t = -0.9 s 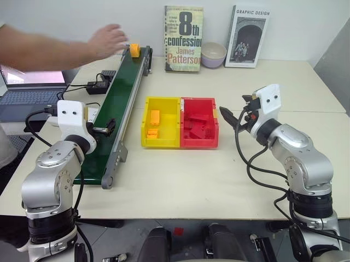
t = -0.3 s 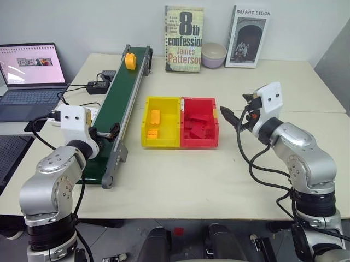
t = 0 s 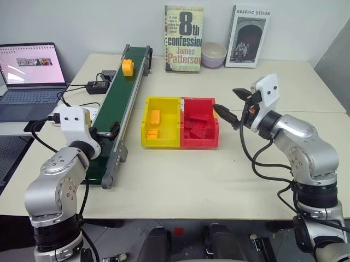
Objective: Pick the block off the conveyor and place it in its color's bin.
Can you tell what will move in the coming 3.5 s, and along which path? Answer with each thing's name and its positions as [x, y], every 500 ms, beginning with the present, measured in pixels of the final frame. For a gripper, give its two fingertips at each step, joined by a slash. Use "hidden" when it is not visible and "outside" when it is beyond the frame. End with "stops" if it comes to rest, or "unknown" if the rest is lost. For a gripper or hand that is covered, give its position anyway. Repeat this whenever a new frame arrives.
yellow-orange toy block: [127, 67] [124, 79] [118, 92] [112, 109] [108, 122] [132, 115] [155, 108] [162, 119]
left gripper: [116, 123]/[87, 122] [120, 116]/[91, 115] [126, 112]/[97, 111] [127, 114]/[98, 114] [119, 120]/[100, 120] [143, 115]/[126, 113] [167, 109]/[151, 105] [167, 108]/[149, 97]
right gripper: [213, 105]/[232, 90] [192, 113]/[204, 90] [183, 119]/[193, 93] [184, 121]/[194, 94] [185, 120]/[196, 94] [194, 124]/[208, 99] [203, 127]/[220, 104] [204, 125]/[221, 102]

